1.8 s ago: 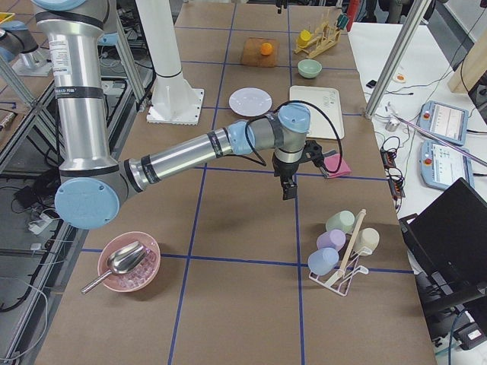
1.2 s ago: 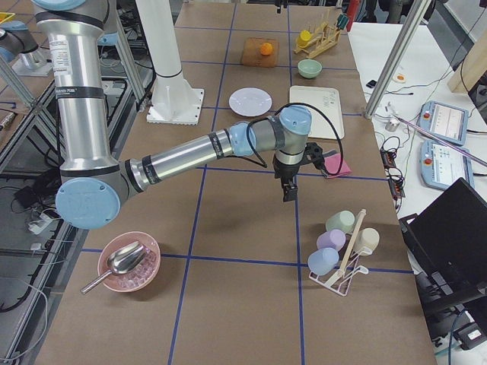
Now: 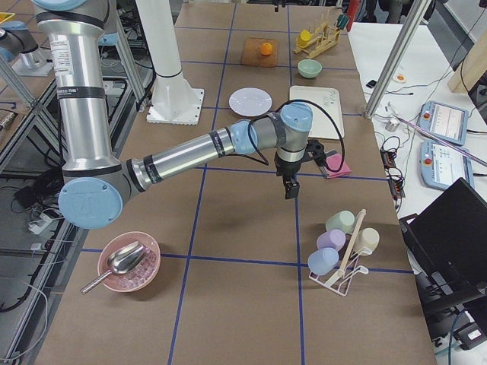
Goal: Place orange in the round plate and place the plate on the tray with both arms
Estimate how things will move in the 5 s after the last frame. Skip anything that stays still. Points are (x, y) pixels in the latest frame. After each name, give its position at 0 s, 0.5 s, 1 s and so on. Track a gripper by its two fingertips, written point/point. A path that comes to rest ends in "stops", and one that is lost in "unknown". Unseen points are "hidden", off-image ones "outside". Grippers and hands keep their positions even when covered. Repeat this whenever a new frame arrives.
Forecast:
robot's left gripper: (285, 8)/(278, 12) (286, 8)/(279, 12) (286, 7)/(279, 12) (286, 6)/(278, 13) (285, 6)/(277, 12) (286, 17)/(278, 23) (279, 36)/(272, 42) (276, 41)/(269, 48) (274, 43)/(267, 50) (272, 45)/(265, 52) (271, 47)/(263, 54)
robot's right gripper: (279, 177)/(288, 198) (280, 177)/(289, 198) (273, 185)/(283, 206) (271, 189)/(281, 210) (269, 186)/(279, 207) (266, 180)/(277, 199) (261, 181)/(272, 199) (258, 184)/(269, 202) (259, 185)/(269, 203) (260, 184)/(271, 202) (261, 179)/(272, 197)

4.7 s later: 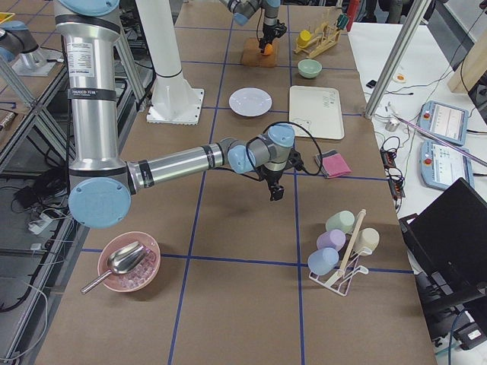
orange: (266, 49) (264, 59) (262, 68) (259, 77) (256, 88) (252, 99) (251, 102) (251, 102) hidden hidden hidden
robot's left gripper: (272, 46)/(264, 53) (270, 48)/(263, 54) (272, 53)/(266, 59) (262, 75)/(258, 81) (256, 91)/(251, 99) (253, 97)/(248, 105) (254, 97)/(248, 106) (256, 89)/(250, 98) (263, 60)/(256, 67) (276, 44)/(269, 51) (280, 41)/(273, 48)
robot's right gripper: (261, 182)/(272, 200) (262, 178)/(272, 196) (263, 175)/(274, 192) (264, 170)/(276, 186) (267, 167)/(279, 183) (269, 168)/(281, 184) (269, 168)/(281, 184) (271, 163)/(283, 179) (263, 130)/(271, 145) (257, 105)/(259, 122) (261, 92)/(258, 110)

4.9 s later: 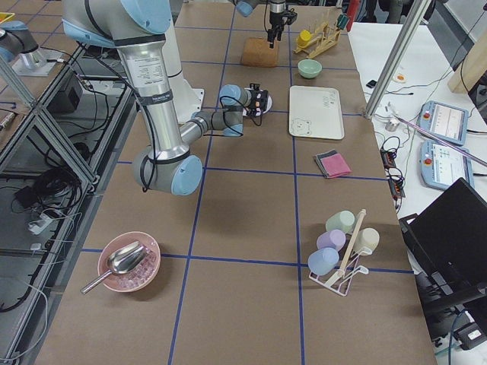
orange: hidden hidden (251, 102) (251, 102) (251, 102) (256, 99) (263, 96) (270, 93) (290, 88) (308, 96) (324, 104)
white round plate: (250, 101) (250, 101) (250, 101) (250, 101) (250, 101) (254, 98) (258, 95) (263, 92) (283, 86) (301, 95) (318, 103)
robot's right gripper: (260, 93)/(258, 111) (264, 91)/(259, 108) (264, 94)/(257, 110) (256, 105)/(249, 120) (251, 107)/(245, 120) (251, 105)/(248, 114) (252, 107)/(251, 109) (261, 100)/(260, 101) (277, 95)/(277, 96) (298, 102)/(298, 102) (310, 107)/(309, 108)

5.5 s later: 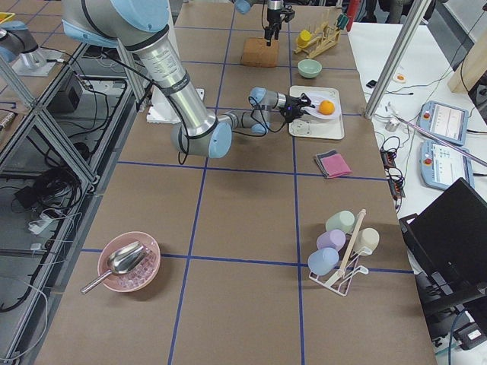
robot's left gripper: (277, 40)/(270, 46) (277, 40)/(270, 46) (277, 40)/(270, 47) (282, 38)/(274, 45) (290, 24)/(281, 31) (292, 11)/(282, 18) (289, 3)/(279, 9) stops
robot's right gripper: (314, 109)/(311, 112) (304, 94)/(296, 108) (285, 96)/(279, 113) (288, 114)/(288, 132) (301, 143)/(309, 160) (289, 167)/(303, 183) (271, 190)/(287, 207) (267, 190)/(282, 208) (264, 189)/(278, 208) stops

